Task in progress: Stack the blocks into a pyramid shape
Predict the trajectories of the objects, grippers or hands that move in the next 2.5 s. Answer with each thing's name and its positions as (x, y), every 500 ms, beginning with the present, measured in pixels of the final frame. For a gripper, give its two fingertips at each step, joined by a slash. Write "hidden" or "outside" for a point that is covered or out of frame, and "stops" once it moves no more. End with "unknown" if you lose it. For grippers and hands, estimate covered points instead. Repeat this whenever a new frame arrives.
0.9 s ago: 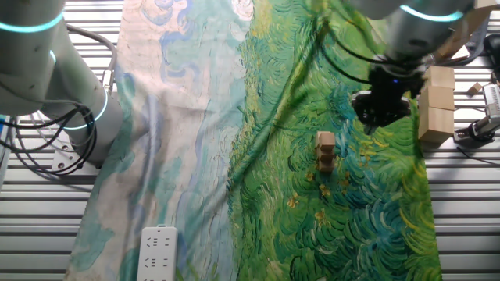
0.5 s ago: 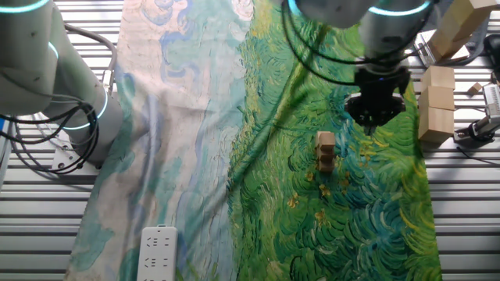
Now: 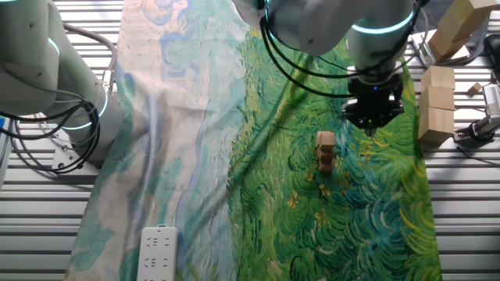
gripper: (370, 133)/(370, 133) (370, 133)/(370, 133) (368, 135)/(368, 135) (367, 142)/(367, 142) stops

